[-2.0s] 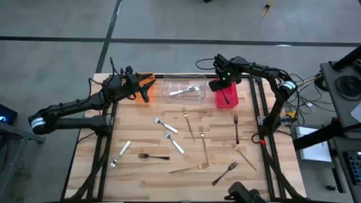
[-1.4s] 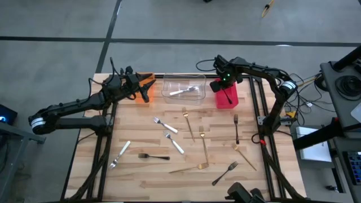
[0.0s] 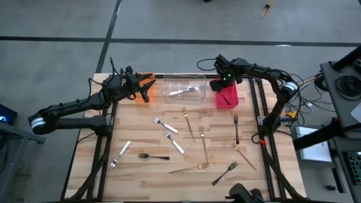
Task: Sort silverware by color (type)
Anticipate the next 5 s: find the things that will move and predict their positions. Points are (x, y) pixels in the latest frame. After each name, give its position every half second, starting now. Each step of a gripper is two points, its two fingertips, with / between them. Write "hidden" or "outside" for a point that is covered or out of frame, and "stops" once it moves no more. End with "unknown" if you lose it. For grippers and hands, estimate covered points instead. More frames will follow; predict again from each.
robot's left gripper: (153, 75)/(156, 79) (153, 75)/(156, 79) (157, 89)/(159, 92) (164, 94)/(166, 97) (152, 124)/(154, 127) (137, 141)/(141, 145) (147, 146)/(150, 150) (153, 151)/(154, 156) (151, 147)/(152, 153) stops
robot's right gripper: (220, 88)/(222, 87) (212, 84)/(213, 83) (208, 93)/(209, 91) (207, 97)/(208, 95) stops

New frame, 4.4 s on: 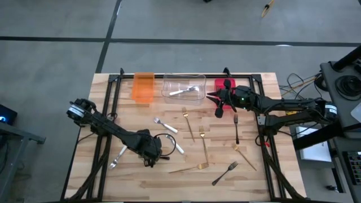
black fork: (153, 157) (153, 157) (153, 157) (153, 157) (153, 157) (153, 157) (153, 157) (153, 156) (152, 155) (152, 155) (157, 150)
robot's left gripper: (151, 145)/(152, 153) (150, 145)/(151, 153) (149, 145)/(151, 153) (149, 146)/(150, 154) (150, 148)/(151, 156) (148, 153)/(148, 161) (148, 152)/(149, 161) (148, 153)/(149, 160) (149, 154)/(149, 159) (148, 156)/(148, 156) (153, 151)/(153, 151)

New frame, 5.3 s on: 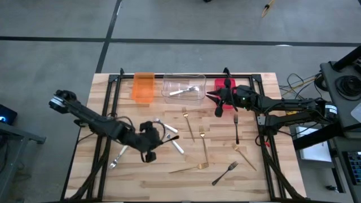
black fork: (164, 143) (178, 127) (186, 125) (186, 115) (186, 109) (187, 104) (187, 101) (187, 100) (194, 97) (199, 103) (197, 111)
robot's left gripper: (163, 143)/(163, 143) (182, 124)/(182, 124) (193, 126)/(193, 126) (190, 115)/(190, 115) (186, 101)/(186, 101) (187, 100)/(187, 100) (187, 100)/(187, 100) (188, 99)/(188, 100) (186, 99)/(189, 103) (185, 106)/(187, 111) (181, 113)/(181, 117)
robot's right gripper: (206, 95)/(206, 93) (205, 94)/(206, 92) (199, 104)/(198, 102) (199, 111)/(198, 105) (194, 99)/(195, 94) (188, 104)/(188, 99) (187, 98)/(188, 96) (187, 97)/(187, 97) (191, 94)/(191, 94) (199, 103)/(199, 103) (196, 110)/(196, 110)

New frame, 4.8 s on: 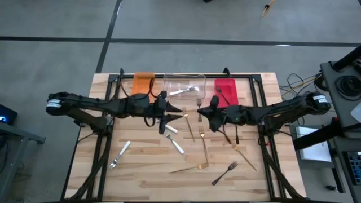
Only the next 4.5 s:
black fork: (199, 110) (193, 112) (188, 115) (187, 116) (187, 118) (187, 117) (187, 120) stops
robot's left gripper: (182, 112)/(182, 116) (180, 110)/(180, 115) (182, 105)/(183, 112) (187, 106)/(188, 113) (187, 104)/(189, 111) (190, 106)/(191, 113) (190, 110)/(191, 117) (191, 111)/(191, 117) (191, 114)/(191, 114) (191, 114)/(191, 114)
robot's right gripper: (197, 111)/(197, 111) (192, 111)/(192, 111) (185, 117)/(185, 117) (185, 119)/(185, 119) (185, 120)/(185, 120) (185, 120)/(185, 120) (185, 121)/(185, 121) (184, 125)/(184, 125) stops

